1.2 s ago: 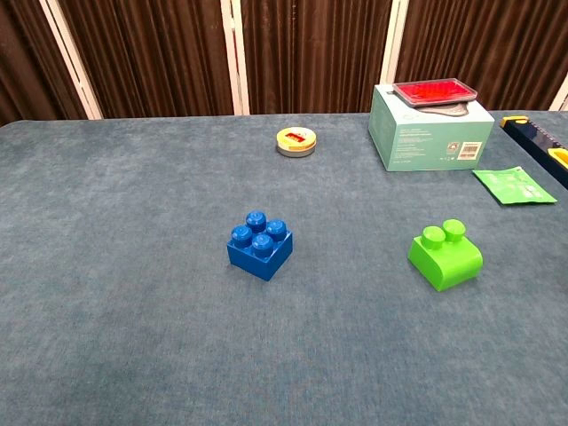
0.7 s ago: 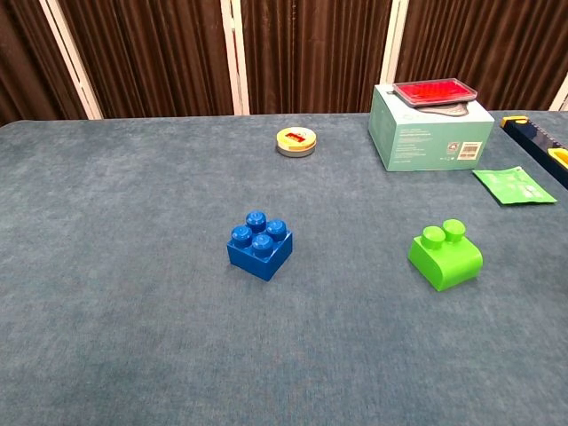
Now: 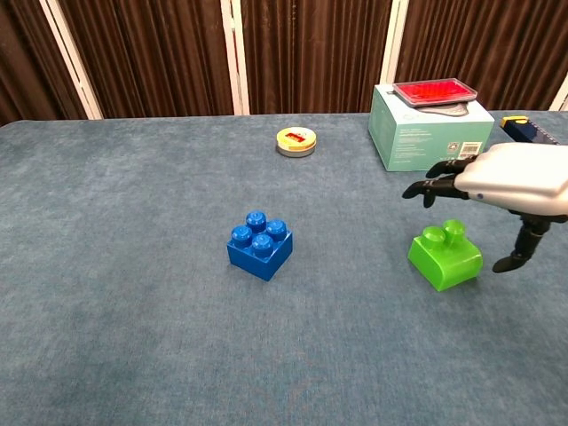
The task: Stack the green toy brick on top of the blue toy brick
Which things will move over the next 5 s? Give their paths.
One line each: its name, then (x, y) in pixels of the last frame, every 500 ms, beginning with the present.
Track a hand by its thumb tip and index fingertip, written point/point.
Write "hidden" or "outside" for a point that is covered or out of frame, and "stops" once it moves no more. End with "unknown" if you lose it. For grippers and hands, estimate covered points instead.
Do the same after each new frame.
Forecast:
green toy brick: (446, 256) (446, 256) (430, 250) (334, 202) (271, 209) (257, 213) (254, 208) (253, 218) (253, 226) stops
five-fingered robot hand: (495, 269)/(405, 196) (475, 275)/(402, 221) (454, 266)/(405, 225) (365, 214)/(302, 185) (304, 211)/(238, 202) (288, 214)/(225, 207) (283, 209)/(223, 201) (280, 219)/(223, 211) (279, 226)/(223, 219) (280, 228)/(220, 222) (284, 222)/(190, 211)

